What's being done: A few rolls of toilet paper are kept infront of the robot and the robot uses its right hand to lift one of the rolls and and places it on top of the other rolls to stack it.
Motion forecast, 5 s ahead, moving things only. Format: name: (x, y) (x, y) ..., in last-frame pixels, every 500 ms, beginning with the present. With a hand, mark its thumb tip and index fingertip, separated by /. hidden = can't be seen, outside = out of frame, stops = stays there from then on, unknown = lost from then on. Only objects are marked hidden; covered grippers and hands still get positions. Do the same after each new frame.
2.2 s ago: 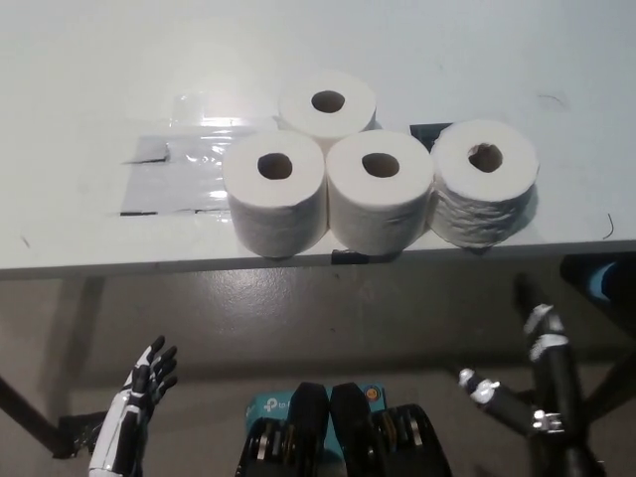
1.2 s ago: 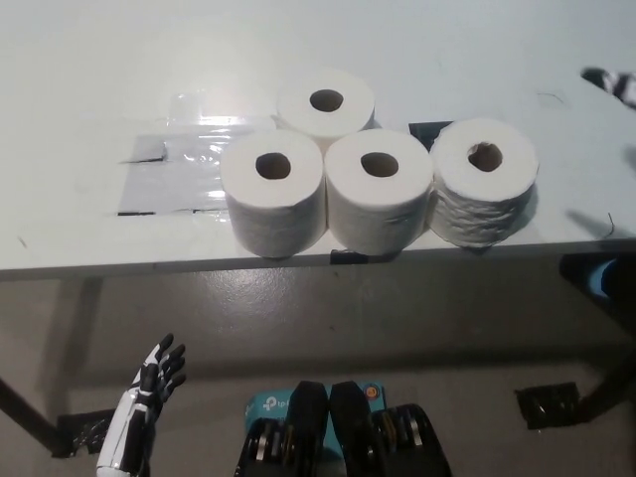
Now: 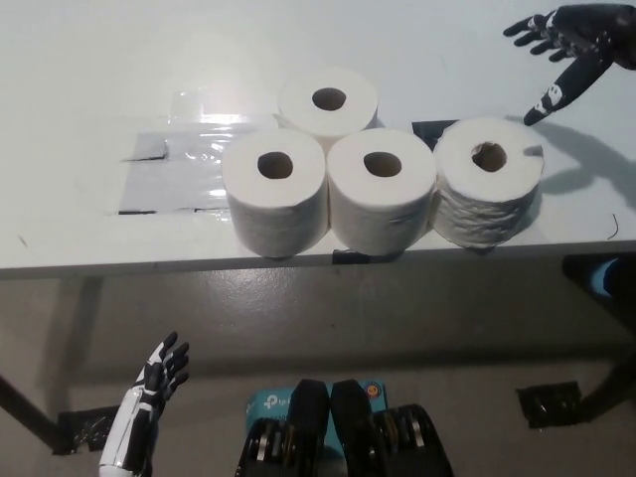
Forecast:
wrinkled white toilet paper roll: (486, 183) (486, 183) (486, 183) (486, 183) (486, 183) (486, 183) (486, 183) (486, 183) (485, 182) (488, 184) (504, 181)
right robot hand: (526, 122)/(505, 33) (516, 149)/(495, 70) (501, 145)/(481, 68) (495, 147)/(477, 70) (493, 152)/(473, 76) (493, 158)/(471, 89) (492, 162)/(470, 97) (487, 162)/(464, 100) (480, 163)/(459, 111) (485, 165)/(470, 121) (509, 158)/(498, 117)

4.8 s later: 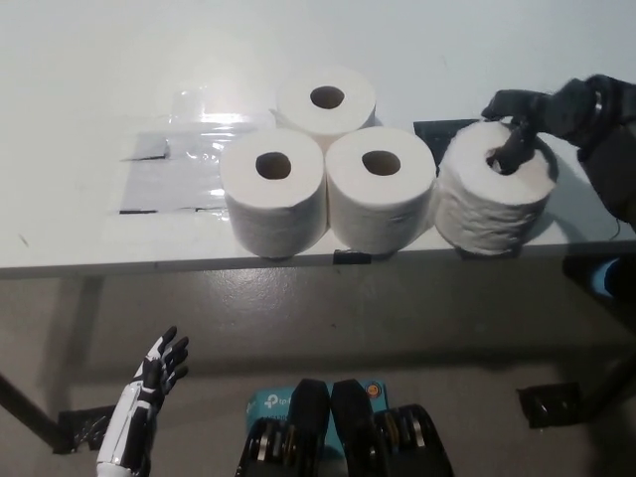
wrinkled white toilet paper roll: (495, 188) (517, 171) (535, 153) (557, 112) (552, 48) (482, 37) (430, 53) (412, 65) (404, 65) (387, 70) (375, 84)
right robot hand: (492, 166)/(481, 121) (535, 145)/(525, 110) (569, 158)/(564, 125) (590, 142)/(594, 108) (589, 71)/(597, 41) (523, 48)/(527, 15) (470, 59)/(468, 24) (452, 59)/(444, 28) (443, 51)/(433, 21) (425, 50)/(413, 18) (407, 63)/(400, 28)

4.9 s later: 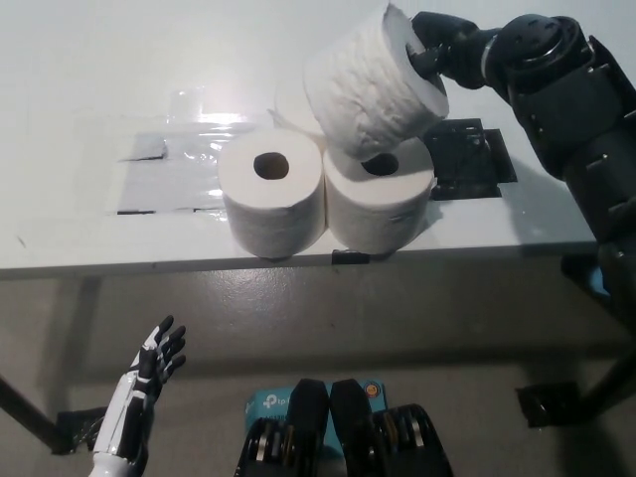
wrinkled white toilet paper roll: (375, 82) (376, 91) (374, 83) (373, 79) (361, 90) (361, 93) (336, 100) stops
left robot hand: (149, 350)/(171, 317) (150, 350)/(171, 317) (150, 349)/(172, 317) (151, 348)/(173, 315) (152, 347)/(173, 315) (154, 347)/(176, 314) (156, 347)/(177, 314) (160, 349)/(181, 315) (165, 323)/(185, 291) (166, 298)/(185, 268) (160, 326)/(179, 299)
right robot hand: (409, 62)/(401, 28) (399, 66)/(392, 28) (394, 56)/(385, 16) (385, 51)/(376, 6) (371, 69)/(361, 4) (369, 72)/(349, 2) (336, 34)/(323, 0) outside outside (481, 292)/(545, 170) (480, 320)/(564, 215)

